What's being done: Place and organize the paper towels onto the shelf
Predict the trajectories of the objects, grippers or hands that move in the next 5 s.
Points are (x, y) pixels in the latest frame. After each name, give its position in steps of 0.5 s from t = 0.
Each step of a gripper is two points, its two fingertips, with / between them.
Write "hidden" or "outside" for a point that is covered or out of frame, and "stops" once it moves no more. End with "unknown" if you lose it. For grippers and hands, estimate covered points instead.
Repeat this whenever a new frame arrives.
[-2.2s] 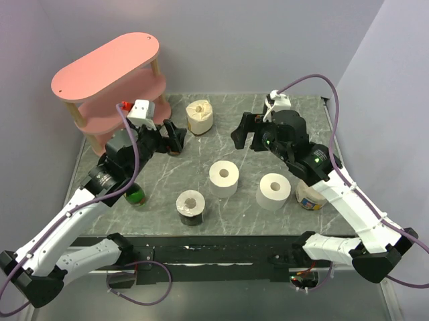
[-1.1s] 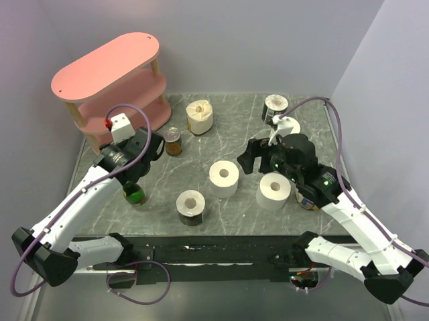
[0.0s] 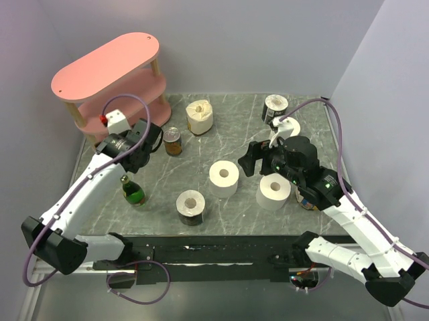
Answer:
black-wrapped paper roll: (190, 207) (191, 207) (191, 208) (192, 208) (179, 182) (160, 148) (133, 126) (118, 122) (112, 122) (108, 119) (105, 117)
robot's left gripper: (113, 162)/(137, 149) (176, 171)/(199, 173) (175, 197)/(193, 199) (176, 203)/(191, 204) (185, 195)/(192, 195) (157, 142)/(165, 141) (111, 125)/(119, 122) (100, 121)/(107, 117) (92, 129)/(97, 123) (93, 131)/(97, 124) (90, 125)/(94, 118)
robot's right gripper: (239, 159)/(261, 153) (245, 160)/(268, 154) (250, 161)/(273, 155) (249, 162)/(272, 157) stops

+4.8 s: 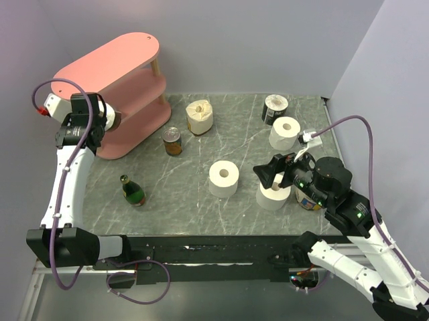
black-wrapped paper roll: (107, 118) (104, 117) (103, 117) (102, 116) (102, 116) (102, 116) (103, 111) (100, 110) (100, 110) (102, 107) (105, 103)
robot's left gripper: (91, 128)/(95, 121) (89, 124)/(95, 112) (87, 121)/(96, 106) (81, 121)/(93, 106) (90, 135)/(91, 134) (96, 126)/(96, 126) (103, 121)/(103, 121) (86, 124)/(86, 124) (93, 126)/(93, 126) (95, 119)/(95, 119) (104, 114)/(104, 114)

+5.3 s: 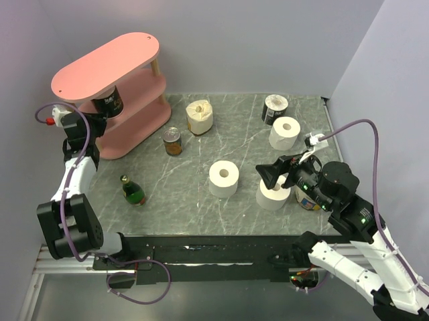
black-wrapped paper roll: (275, 109) (275, 109) (275, 109) (275, 109) (275, 109) (275, 109) (275, 109) (272, 107) (268, 101) (230, 117) (187, 141)
robot's left gripper: (105, 113)/(105, 113) (106, 133)/(117, 116) (144, 149)/(163, 144) (154, 153)/(171, 152) (154, 152)/(171, 151) (152, 151)/(168, 149) (151, 150)/(167, 149) (149, 151)/(165, 148) (146, 149)/(163, 147) (136, 146)/(155, 140) (118, 147)/(139, 139)
robot's right gripper: (256, 164)/(278, 156) (254, 137)/(279, 136) (281, 95)/(302, 103) (288, 90)/(303, 100) (281, 97)/(294, 106) (278, 98)/(289, 106) (274, 104)/(287, 112) (278, 102)/(284, 106) (274, 100)/(281, 104) (260, 77)/(268, 79) (191, 139)/(199, 137)

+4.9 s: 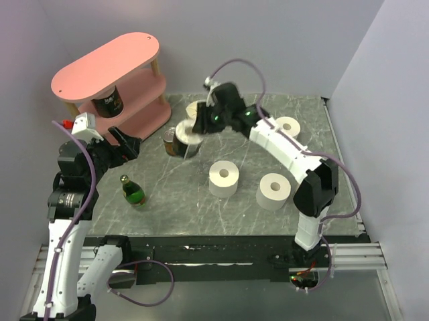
black-wrapped paper roll: (188, 138) (180, 163) (180, 168) (181, 170) (181, 170) (181, 170) (181, 170) (181, 170) (178, 152) (165, 120) (150, 97)
robot's left gripper: (118, 146)/(139, 138) (115, 148)/(138, 143) (122, 151)/(144, 146) (147, 153)/(168, 152) (169, 156)/(190, 161) (175, 156)/(195, 163) (180, 164)/(197, 170) (183, 167)/(194, 172) (183, 162)/(190, 165) (174, 112)/(182, 117) (157, 97)/(164, 102)
robot's right gripper: (193, 131)/(201, 130) (185, 155)/(193, 153) (182, 161)/(193, 160) (192, 148)/(214, 144) (229, 171)/(250, 164) (234, 172)/(255, 166) (237, 173)/(258, 167) (240, 173)/(261, 166) (246, 173)/(267, 167) stops

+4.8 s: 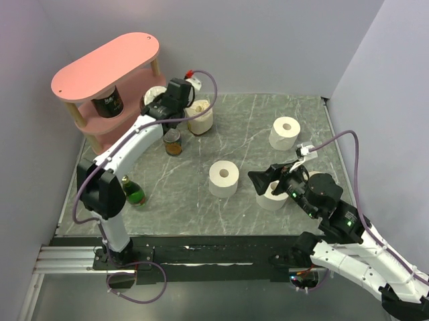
black-wrapped paper roll: (154, 102) (146, 92) (144, 88) (137, 88) (135, 88) (134, 87) (133, 85) stops
robot's left gripper: (162, 103)/(169, 108) (155, 93)/(162, 98) (153, 87)/(160, 93) (141, 78)/(153, 87) (147, 78)/(159, 87) (145, 90)/(154, 96) (142, 85)/(151, 92) (174, 89)/(189, 100) (206, 129)/(223, 142) (221, 168)/(236, 180) (225, 175)/(239, 187)
robot's right gripper: (248, 171)/(269, 165) (240, 172)/(261, 166) (239, 172)/(259, 165) (239, 171)/(260, 164) (243, 168)/(264, 161) (247, 167)/(268, 160) (247, 165)/(268, 157) (251, 171)/(273, 163) (268, 181)/(289, 174) (271, 185)/(293, 180) (272, 186)/(293, 181)

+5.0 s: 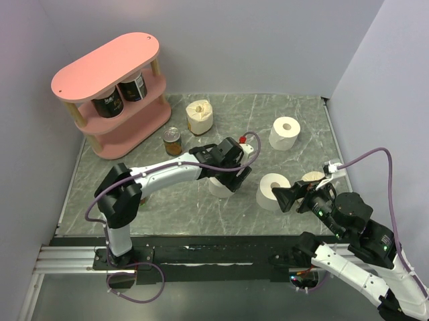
white paper roll: (224, 179) (222, 177) (199, 150) (143, 74) (100, 54) (80, 53) (81, 55) (83, 54) (77, 55) stops
robot's left gripper: (225, 176)/(238, 188) (229, 178)/(236, 185) (219, 155)/(227, 161) (159, 78)/(171, 79) (110, 56)/(123, 56) (91, 55)/(105, 55) (93, 56)/(106, 56) (95, 55)/(108, 55) (88, 55)/(102, 55) (87, 58)/(102, 58) (91, 57)/(106, 58)
robot's right gripper: (272, 186)/(293, 181) (273, 186)/(294, 181) (273, 184)/(294, 179) (273, 183)/(294, 178) (273, 179)/(294, 174) (265, 178)/(287, 172) (264, 177)/(286, 171) (267, 175)/(289, 169) (267, 174)/(289, 167) stops

